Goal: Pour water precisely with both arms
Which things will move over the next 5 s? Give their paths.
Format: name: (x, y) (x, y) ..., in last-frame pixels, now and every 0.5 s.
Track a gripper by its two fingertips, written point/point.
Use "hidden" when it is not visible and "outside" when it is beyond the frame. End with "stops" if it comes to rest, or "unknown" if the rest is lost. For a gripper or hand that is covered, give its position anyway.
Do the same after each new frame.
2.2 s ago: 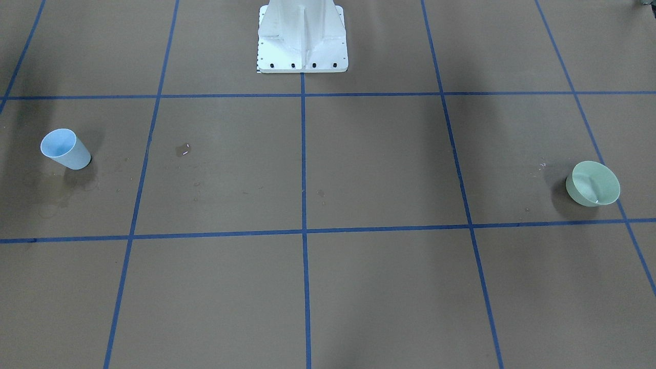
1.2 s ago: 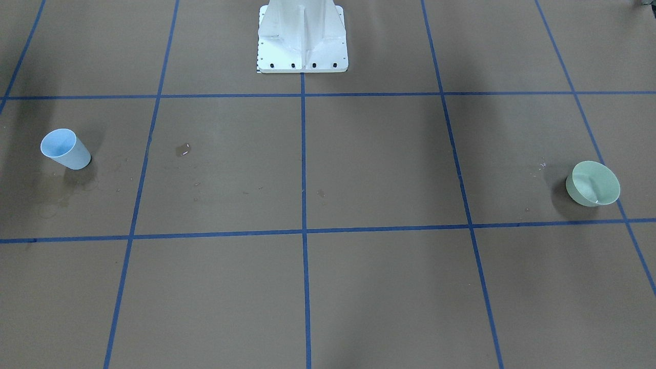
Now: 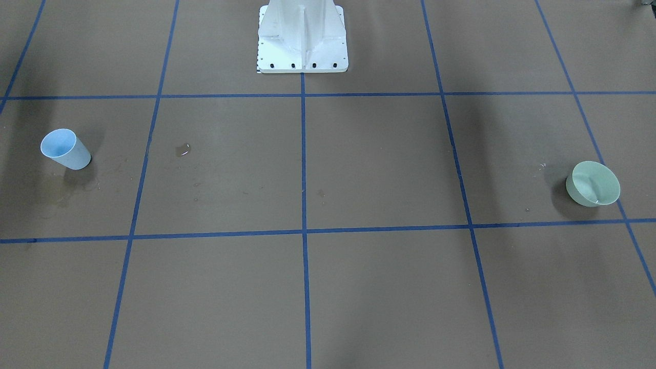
pale green bowl: (592, 183) (592, 183) (592, 183) (591, 184) (585, 185) (566, 186) (478, 190) (390, 195) (335, 197) (318, 198) (302, 199)
robot's left gripper: outside outside/(645, 178) (648, 182)/(618, 181) (625, 186)/(595, 184) (609, 188)/(596, 187) (592, 189)/(591, 189) (566, 199)/(565, 199) (441, 202)/(440, 202) (340, 191)/(339, 192) (322, 194)/(321, 194) (334, 191)/(313, 195)

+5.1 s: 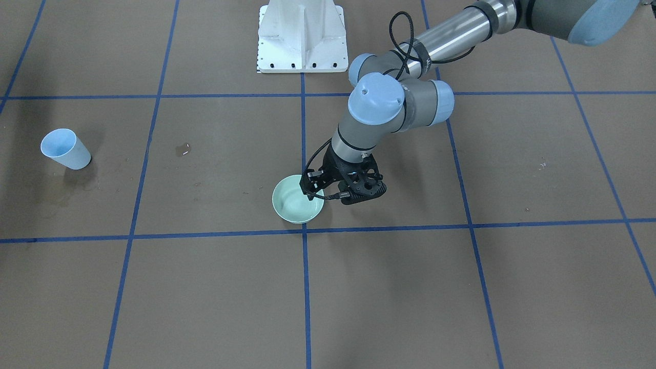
robot's left gripper: (339, 189)/(313, 195) (377, 162)/(338, 171) (395, 155)/(356, 164) (407, 153)/(369, 164) stops
robot's right gripper: outside outside outside (46, 101)/(5, 86) (69, 110)/(31, 98) (79, 128)/(43, 120) (83, 131)/(47, 124) (90, 135)/(55, 128) (92, 139)/(56, 133) (90, 142)/(53, 135) (93, 146)/(56, 139)

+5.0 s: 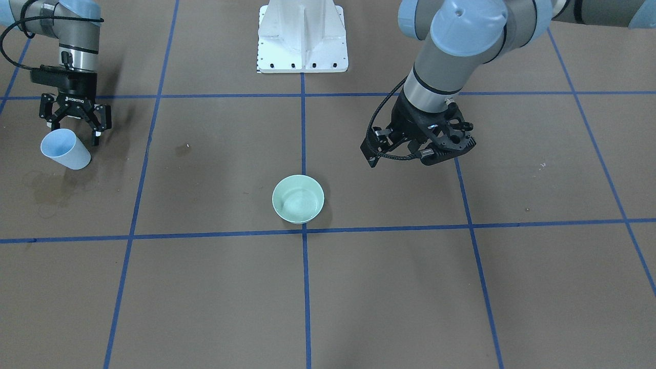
light blue cup: (66, 149) (66, 149) (66, 149) (66, 149) (66, 149) (65, 149) (64, 149) (60, 152) (54, 156) (53, 160) (98, 170)
robot's right gripper: (93, 146)/(56, 139) (91, 150)/(54, 143) (85, 153)/(46, 145) (87, 155)/(49, 147) (90, 156)/(52, 149) (88, 158)/(50, 150) (86, 159)/(48, 151) (86, 162)/(56, 156) (77, 165)/(47, 162) (77, 168)/(43, 171) (124, 174)/(90, 185)

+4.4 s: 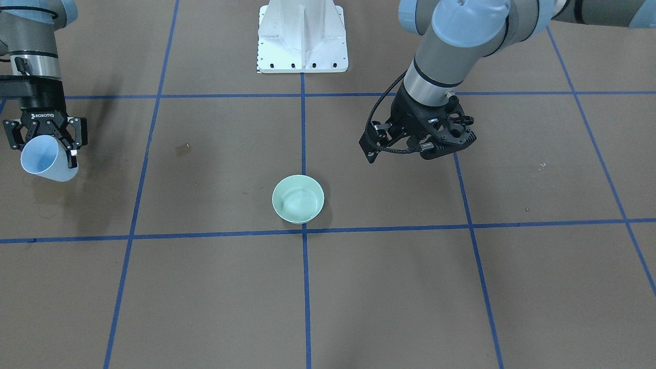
light blue cup: (48, 159) (92, 169) (138, 177) (201, 177) (234, 176) (259, 174) (265, 173) (269, 171) (270, 169) (272, 171) (276, 174)
robot's left gripper: (409, 147)/(371, 158) (409, 147)/(372, 157) (440, 148)/(401, 153) (466, 153)/(426, 157) (474, 155)/(434, 158) (479, 156)/(439, 159) (481, 158)/(441, 162) (482, 159)/(442, 162) (482, 159)/(442, 163) (487, 160)/(447, 163) (497, 162)/(457, 164)
robot's right gripper: (74, 167)/(41, 169) (117, 174)/(83, 184) (165, 177)/(135, 192) (226, 174)/(199, 193) (261, 170)/(236, 189) (273, 168)/(252, 187) (273, 165)/(254, 183) (275, 160)/(258, 179) (270, 157)/(254, 176) (275, 161)/(261, 181) (277, 162)/(264, 182)

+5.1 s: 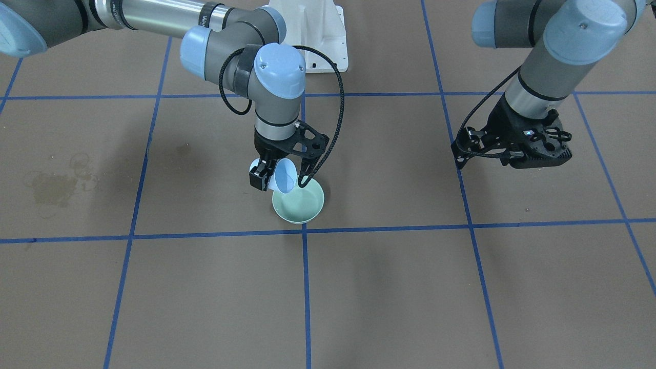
light blue cup: (277, 174) (275, 175) (274, 176) (272, 178) (269, 180) (266, 183) (264, 188) (193, 197) (64, 210) (24, 206) (30, 194)
robot's right gripper: (277, 162)/(264, 182) (278, 162)/(266, 183) (276, 163)/(266, 184) (271, 163)/(262, 185) (272, 165)/(263, 187) (271, 164)/(258, 184) (288, 170)/(266, 188) (231, 198)/(198, 211) (96, 228)/(61, 225) (26, 212)/outside (59, 193)/(28, 183)

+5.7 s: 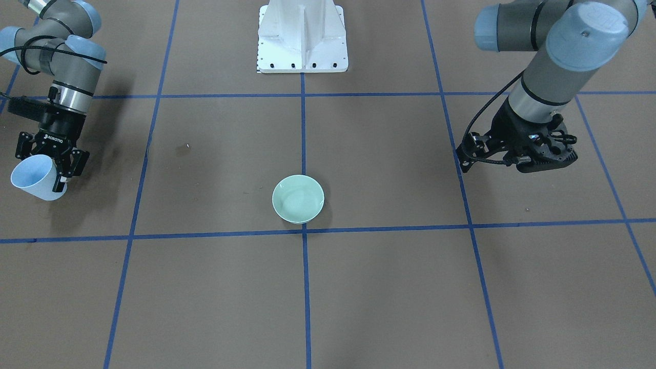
robot's right gripper: (56, 190)/(28, 181) (52, 191)/(24, 182) (51, 190)/(24, 181) (52, 190)/(24, 181) (54, 189)/(26, 181) (54, 189)/(26, 180) (59, 188)/(23, 177) (60, 187)/(24, 176) (57, 179)/(20, 168) (60, 165)/(23, 156) (56, 143)/(15, 135)

